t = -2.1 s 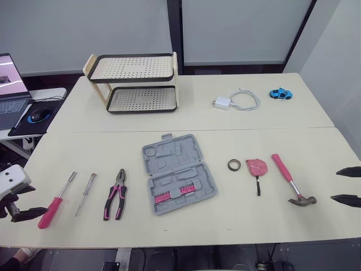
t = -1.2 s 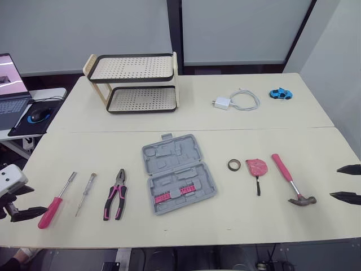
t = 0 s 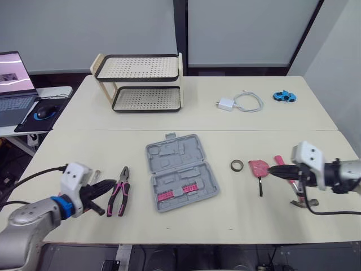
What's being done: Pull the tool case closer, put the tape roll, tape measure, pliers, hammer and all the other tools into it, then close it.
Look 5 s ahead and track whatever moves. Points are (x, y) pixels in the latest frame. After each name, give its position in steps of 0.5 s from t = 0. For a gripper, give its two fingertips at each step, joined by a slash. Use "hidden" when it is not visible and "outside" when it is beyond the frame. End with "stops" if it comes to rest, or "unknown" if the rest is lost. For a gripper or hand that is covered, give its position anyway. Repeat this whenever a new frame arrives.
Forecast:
grey tool case: (179, 174) (180, 174) (181, 173) (183, 174) (185, 176) (188, 180) (191, 186) (193, 192) (194, 195) (196, 201) (199, 203)
left gripper: (115, 181)/(117, 182) (128, 176)/(130, 178) (141, 172)/(143, 173) (150, 172)/(151, 173) (155, 175)/(157, 176) (159, 178)/(161, 179) (162, 182)/(164, 183) (165, 185)/(167, 187) (166, 188)/(167, 189) (167, 194)/(169, 195) (169, 197)/(171, 198)
right gripper: (269, 169)/(267, 171) (244, 165)/(243, 166) (220, 161)/(218, 162) (208, 161)/(207, 162) (207, 165)/(206, 166) (212, 172)/(211, 173) (217, 181)/(215, 182) (220, 189)/(219, 190) (222, 192)/(221, 193) (224, 196)/(223, 197) (227, 198)/(226, 199)

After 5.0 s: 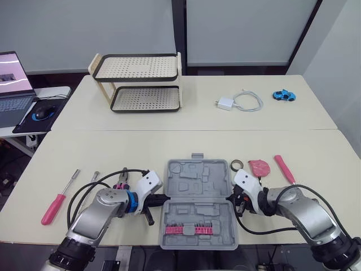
grey tool case: (199, 203) (202, 207) (204, 210) (204, 213) (205, 215) stops
left gripper: (169, 197)/(171, 198) (172, 200)/(174, 201) (173, 203)/(175, 205) (174, 206)/(175, 207) (174, 208)/(175, 209) (174, 209)/(175, 210) (174, 210)/(175, 211) (169, 207)/(170, 209) (132, 194)/(134, 196) (62, 183)/(69, 185) (27, 197)/(43, 202)
right gripper: (227, 198)/(226, 199) (230, 201)/(229, 202) (232, 204)/(231, 205) (233, 207)/(232, 208) (234, 209)/(232, 210) (234, 210)/(232, 211) (235, 210)/(234, 211) (247, 209)/(245, 211) (266, 191)/(264, 193) (303, 178)/(300, 182) (332, 190)/(325, 204)

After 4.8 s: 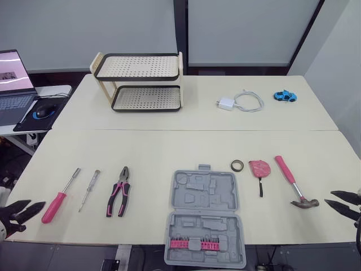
black tape roll: (235, 165) (235, 165) (235, 165) (235, 165) (235, 165) (235, 165) (235, 165) (231, 165) (211, 161) (196, 164) (184, 172)
left gripper: (32, 200)/(46, 202) (17, 190)/(38, 203) (33, 196)/(51, 212) (112, 183)/(119, 208) (138, 177)/(145, 204) (161, 172)/(166, 199) (165, 170)/(170, 198) (166, 169)/(172, 196) (153, 172)/(159, 198) (147, 174)/(152, 201) (146, 175)/(149, 203)
right gripper: (331, 192)/(324, 199) (335, 186)/(327, 213) (325, 176)/(319, 204) (294, 164)/(291, 194) (263, 165)/(261, 185) (237, 165)/(237, 178) (236, 165)/(236, 176) (230, 165)/(231, 170) (209, 163)/(208, 167) (194, 166)/(193, 170) (184, 173)/(182, 177)

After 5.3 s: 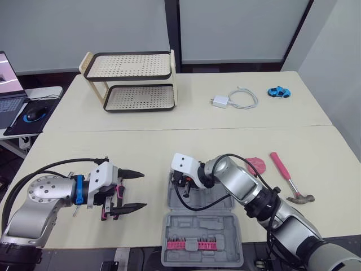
left gripper: (145, 176)/(148, 204) (145, 176)/(147, 204) (146, 177)/(148, 205) (145, 177)/(148, 205) (145, 177)/(147, 205) (145, 175)/(148, 204) (145, 174)/(148, 203) (119, 172)/(128, 194) (74, 168)/(95, 179) (15, 188)/(35, 205) (7, 203)/(26, 220)
right gripper: (177, 177)/(175, 182) (177, 179)/(175, 183) (177, 179)/(175, 183) (174, 176)/(173, 182) (171, 174)/(170, 179) (172, 175)/(171, 180) (174, 176)/(172, 181) (208, 172)/(206, 178) (264, 167)/(261, 173) (333, 178)/(325, 204) (342, 185)/(337, 213)

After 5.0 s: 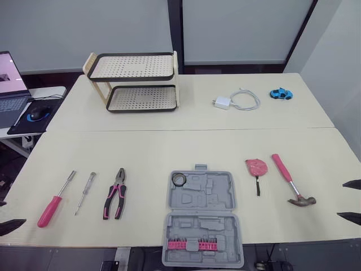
pink tape measure: (258, 168) (258, 168) (258, 168) (258, 168) (258, 168) (259, 183) (260, 199) (261, 211) stops
left gripper: (7, 203)/(26, 220) (73, 189)/(83, 215) (151, 171)/(154, 205) (176, 175)/(175, 210) (184, 175)/(182, 210) (184, 181)/(181, 217) (183, 187)/(179, 224) (183, 192)/(178, 229) (185, 191)/(180, 229) (187, 191)/(182, 229) (189, 191)/(184, 230)
right gripper: (342, 185)/(337, 213) (334, 184)/(324, 210) (298, 186)/(282, 201) (265, 183)/(252, 186) (262, 180)/(256, 181) (263, 196)/(257, 197) (263, 212)/(258, 213) (264, 223)/(260, 226) (264, 212)/(265, 227) (265, 201)/(269, 227) (262, 197)/(269, 227)

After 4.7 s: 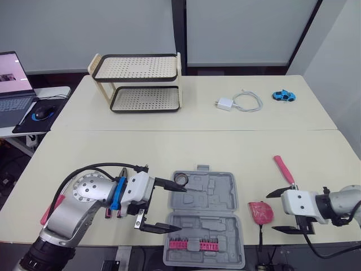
pink tape measure: (261, 213) (261, 213) (261, 213) (264, 204) (265, 197) (259, 194) (234, 180) (228, 184) (224, 185) (222, 184) (222, 182)
left gripper: (187, 191)/(182, 229) (191, 191)/(186, 230) (192, 191)/(187, 230) (189, 187)/(185, 224) (186, 183)/(183, 219) (183, 182)/(181, 216) (177, 174)/(179, 206) (180, 172)/(182, 203) (182, 172)/(184, 203) (184, 174)/(185, 205) (185, 174)/(186, 205)
right gripper: (265, 197)/(271, 228) (260, 198)/(267, 226) (258, 199)/(263, 226) (262, 192)/(263, 216) (265, 186)/(263, 208) (258, 184)/(257, 205) (235, 171)/(233, 191) (229, 174)/(228, 193) (225, 175)/(223, 194) (223, 174)/(222, 193) (223, 171)/(222, 193)

